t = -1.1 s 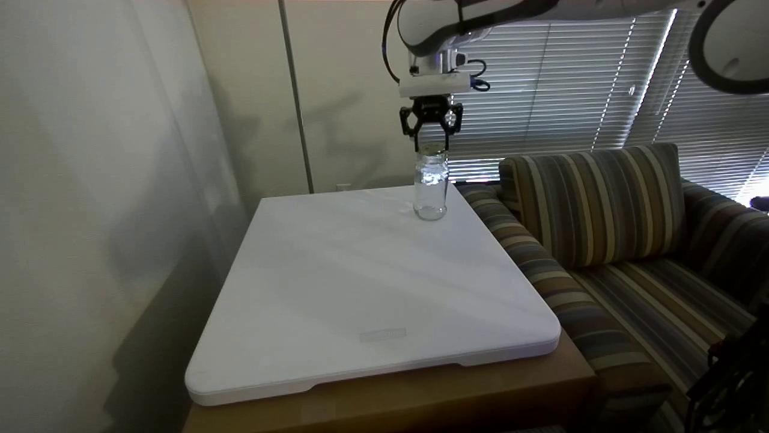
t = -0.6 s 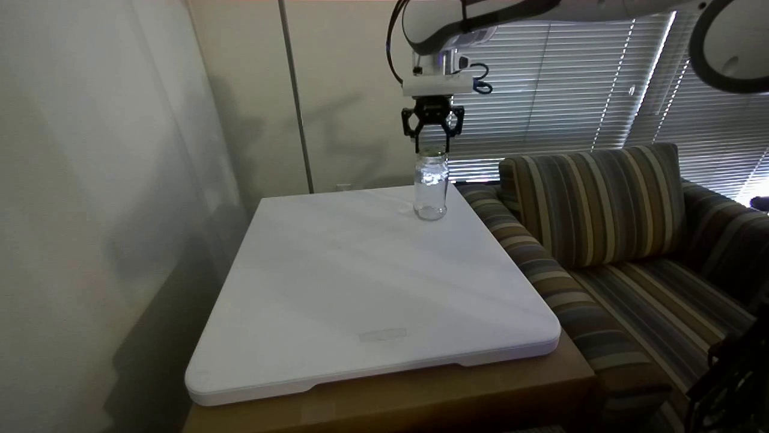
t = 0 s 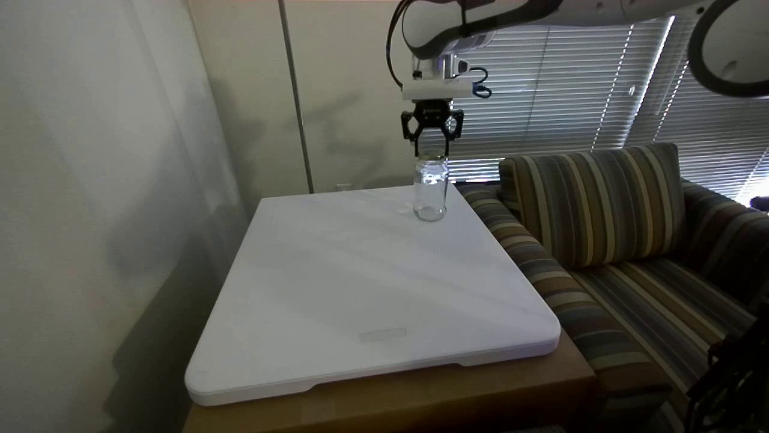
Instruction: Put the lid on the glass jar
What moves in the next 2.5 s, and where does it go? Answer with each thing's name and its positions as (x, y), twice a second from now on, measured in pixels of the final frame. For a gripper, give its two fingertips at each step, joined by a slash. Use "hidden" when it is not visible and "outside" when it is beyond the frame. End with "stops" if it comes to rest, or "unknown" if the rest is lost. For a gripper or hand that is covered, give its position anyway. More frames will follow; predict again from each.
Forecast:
gripper: (445, 155)/(419, 156) (445, 155)/(419, 156) (452, 162)/(417, 163) (451, 160)/(416, 161) (448, 152)/(413, 154) (444, 134)/(408, 136)

